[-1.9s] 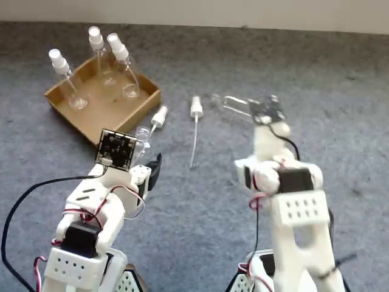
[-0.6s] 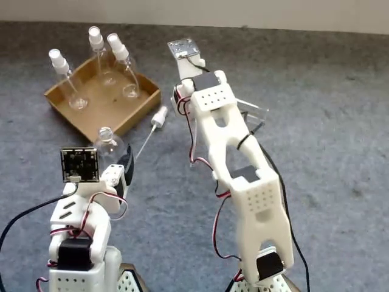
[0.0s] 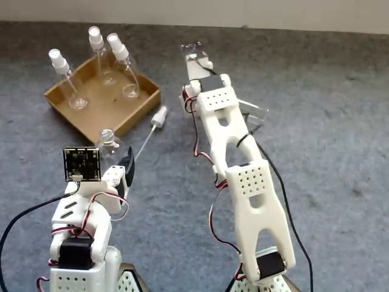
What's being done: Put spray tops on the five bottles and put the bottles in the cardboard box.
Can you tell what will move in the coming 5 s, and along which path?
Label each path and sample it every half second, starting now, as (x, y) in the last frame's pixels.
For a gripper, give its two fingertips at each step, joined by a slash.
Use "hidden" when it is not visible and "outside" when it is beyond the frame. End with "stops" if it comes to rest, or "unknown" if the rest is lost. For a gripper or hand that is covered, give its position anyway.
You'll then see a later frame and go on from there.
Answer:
clear plastic bottle: (112, 153) (112, 154) (119, 155) (144, 159) (159, 165) (182, 177) (199, 182) (204, 186) (212, 195) (211, 195) (209, 193)
white spray top with tube: hidden (202, 120) (201, 118) (206, 97) (223, 54) (251, 67) (277, 130) (259, 119) (247, 111) (243, 117) (231, 137)
left gripper: (95, 149)/(131, 147) (95, 149)/(131, 147) (101, 148)/(137, 148) (130, 153)/(165, 157) (147, 158)/(181, 166) (168, 170)/(203, 183) (188, 171)/(224, 186) (193, 172)/(230, 190) (202, 180)/(237, 201) (201, 179)/(237, 201) (199, 178)/(234, 199)
right gripper: (193, 113)/(207, 111) (196, 113)/(208, 111) (194, 108)/(207, 106) (199, 79)/(214, 77) (211, 33)/(236, 28) (236, 49)/(269, 43) (264, 115)/(299, 110) (247, 104)/(277, 99) (237, 98)/(264, 94) (233, 104)/(259, 100) (223, 128)/(247, 124)

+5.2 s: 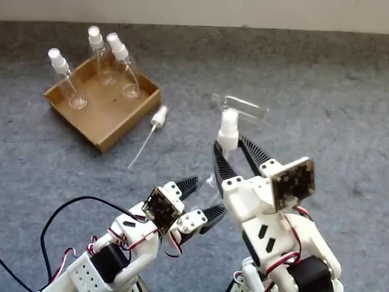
clear plastic bottle: (208, 192) (208, 191) (207, 191) (199, 181) (185, 169) (171, 158) (159, 147) (144, 133) (157, 111) (183, 110) (199, 116)
white spray top with tube: (225, 149) (226, 162) (221, 172) (207, 163) (190, 149) (174, 137) (161, 127) (146, 114) (158, 87) (184, 83) (197, 92)
left gripper: (199, 177)/(233, 200) (198, 177)/(233, 200) (198, 176)/(232, 199) (186, 166)/(223, 183) (171, 156)/(209, 166) (157, 147)/(197, 151) (142, 136)/(185, 138) (123, 122)/(170, 122) (138, 99)/(183, 100) (166, 97)/(211, 101) (181, 103)/(227, 108)
right gripper: (216, 141)/(241, 137) (216, 155)/(249, 143) (220, 161)/(259, 143) (228, 157)/(268, 140) (219, 158)/(241, 149) (209, 159)/(213, 157) (204, 157)/(207, 155) (191, 157)/(195, 156) (186, 148)/(189, 146) (179, 150)/(182, 148) (183, 150)/(186, 147)

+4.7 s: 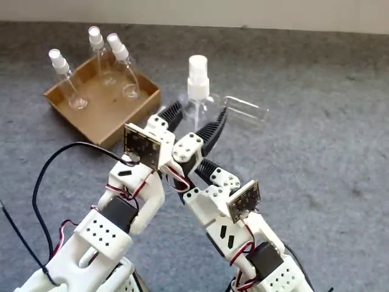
clear plastic bottle: (198, 114) (200, 117) (182, 115) (137, 103) (111, 93) (104, 89) (97, 84) (100, 87) (102, 90) stops
white spray top with tube: (198, 88) (196, 95) (174, 96) (127, 83) (100, 73) (93, 69) (87, 66) (92, 69) (96, 72) (100, 73) (100, 72)
left gripper: (181, 102)/(227, 107) (181, 103)/(228, 109) (163, 102)/(209, 107) (116, 94)/(161, 90) (90, 87)/(132, 78) (84, 83)/(121, 75) (79, 78)/(110, 72) (82, 79)/(113, 73) (85, 81)/(115, 75) (87, 85)/(119, 77) (87, 86)/(120, 77)
right gripper: (176, 155)/(179, 152) (187, 147)/(191, 144) (204, 137)/(207, 135) (212, 135)/(216, 134) (212, 137)/(216, 136) (212, 137)/(216, 136) (212, 137)/(216, 136) (211, 139)/(215, 138) stops

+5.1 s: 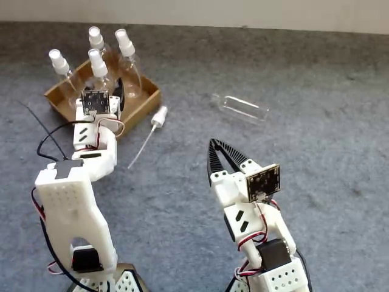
clear plastic bottle: (105, 91) (105, 92) (105, 94) (103, 98) stops
white spray top with tube: (100, 72) (100, 74) (100, 76) (98, 79) stops
clear bottle with white spray top: (129, 65) (128, 67) (126, 68) (132, 67) (128, 73) (126, 76) (127, 74) stops
left gripper: (87, 86)/(120, 77) (86, 88)/(120, 79) (86, 89)/(119, 80) (85, 91)/(125, 83) (83, 96)/(123, 88) (82, 101)/(123, 94) (80, 105)/(124, 100) (83, 115)/(135, 116) (97, 138)/(156, 148) (122, 154)/(172, 168) (128, 156)/(154, 164)
right gripper: (210, 140)/(214, 139) (210, 140)/(214, 139) (210, 140)/(214, 139) (210, 140)/(214, 139) (210, 140)/(214, 139) (210, 140)/(214, 139) (210, 140)/(214, 139) (210, 142)/(214, 141) (211, 148)/(214, 147) (227, 147)/(231, 146) (252, 147)/(256, 146)

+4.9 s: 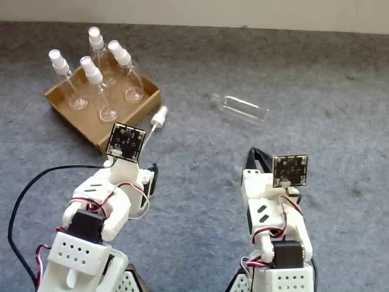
clear plastic bottle: (242, 109) (242, 109) (242, 109) (242, 109) (240, 113) (239, 118) (235, 125) (225, 144) (214, 163) (210, 172) (210, 173)
left gripper: (126, 155)/(155, 163) (137, 161)/(148, 167) (140, 163)/(148, 167) (142, 165)/(149, 168) (143, 165)/(149, 168) (144, 165)/(150, 168) (145, 165)/(151, 168) (145, 165)/(151, 168) (145, 165)/(151, 168) (146, 163)/(151, 165) (148, 160)/(153, 162)
right gripper: (251, 148)/(255, 147) (257, 144)/(261, 143) (257, 118)/(264, 117) (255, 95)/(266, 94) (251, 97)/(264, 97) (249, 103)/(263, 103) (248, 109)/(262, 109) (247, 113)/(260, 113) (247, 117)/(258, 117) (255, 117)/(265, 117) (264, 133)/(274, 133)

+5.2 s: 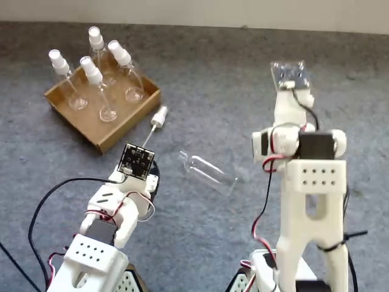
clear plastic bottle: (210, 173) (210, 173) (210, 173) (210, 173) (210, 173) (210, 173) (210, 173) (195, 187) (165, 190) (144, 191) (148, 196)
left gripper: (150, 159)/(154, 161) (156, 160)/(161, 162) (166, 165)/(176, 167) (176, 170)/(191, 173) (188, 175)/(225, 178) (188, 175)/(241, 162) (184, 187)/(237, 161) (179, 187)/(207, 179) (153, 184)/(183, 189) (129, 178)/(164, 193) (128, 178)/(166, 194)
right gripper: (267, 143)/(277, 143) (258, 166)/(266, 165) stops

